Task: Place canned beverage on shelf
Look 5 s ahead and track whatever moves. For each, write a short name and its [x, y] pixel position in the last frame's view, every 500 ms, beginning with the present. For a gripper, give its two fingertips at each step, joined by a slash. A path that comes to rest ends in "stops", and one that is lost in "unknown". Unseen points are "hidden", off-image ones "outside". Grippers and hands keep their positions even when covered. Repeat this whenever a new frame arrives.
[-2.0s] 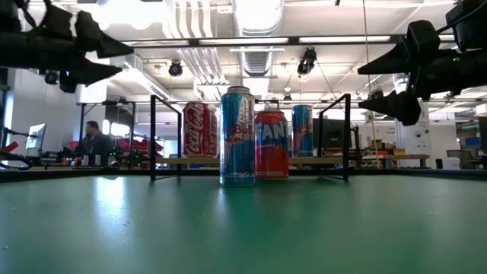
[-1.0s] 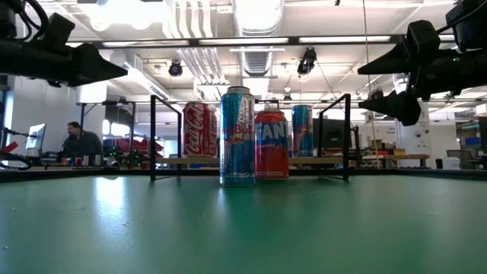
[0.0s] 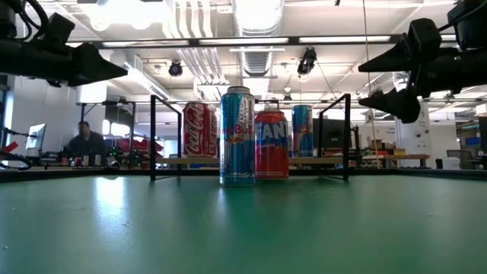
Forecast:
orange Fanta can: [272, 144] [272, 144] [272, 144] [272, 144] [272, 144] [272, 144] [272, 144] [272, 144] [271, 144] [276, 133] [284, 118]
robot's right gripper: [355, 98]/[355, 124] [355, 91]/[354, 122] [330, 93]/[352, 121] [323, 99]/[362, 115] [289, 115]/[331, 124] [257, 122]/[297, 129] [243, 137]/[281, 139] [247, 149]/[286, 150] [249, 151]/[280, 152] [253, 138]/[282, 141] [272, 117]/[297, 120]

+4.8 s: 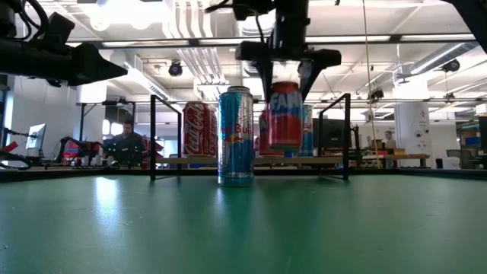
orange Fanta can: [285, 116] [282, 119] [278, 122] [276, 125] stops
robot's right gripper: [268, 121]/[294, 124] [272, 118]/[296, 121] [265, 119]/[287, 123] [262, 127]/[284, 130] [263, 129]/[284, 132] [261, 131]/[283, 134] [259, 130]/[286, 134] [269, 114]/[301, 122] [238, 81]/[275, 98] [212, 95]/[250, 110] [212, 141]/[250, 146]

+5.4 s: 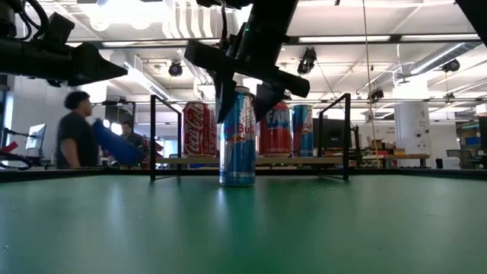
blue and silver Red Bull can: [237, 136] [272, 117] [306, 97] [312, 108] [310, 121] [309, 124] stops
robot's right gripper: [217, 143]/[241, 148] [261, 130]/[285, 133] [295, 101]/[317, 102] [296, 117]/[316, 116] [293, 131]/[311, 131] [294, 135]/[313, 135] [293, 136]/[312, 137] [293, 135]/[312, 136] [292, 135]/[313, 136] [291, 125]/[314, 127] [299, 90]/[321, 96]

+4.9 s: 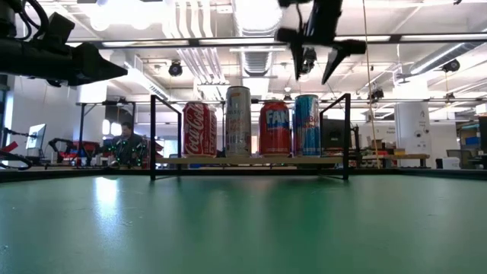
robot's right gripper: [297, 99]/[319, 103] [312, 77]/[328, 87] [327, 75]/[332, 92] [356, 76]/[347, 91] [362, 88]/[353, 98] [357, 114]/[351, 117] [349, 95]/[346, 107] [350, 73]/[343, 84] [344, 40]/[337, 55] outside/[335, 4] outside

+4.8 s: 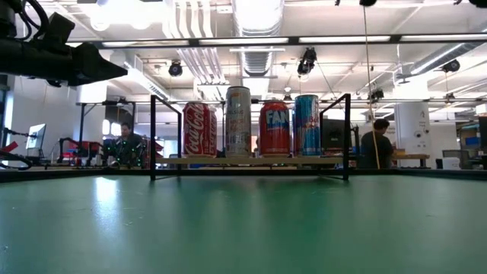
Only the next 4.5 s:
robot's right gripper: outside outside [339, 29]/[333, 45] [363, 104]/[356, 113] [388, 163]/[379, 166] [385, 140]/[376, 145] stops

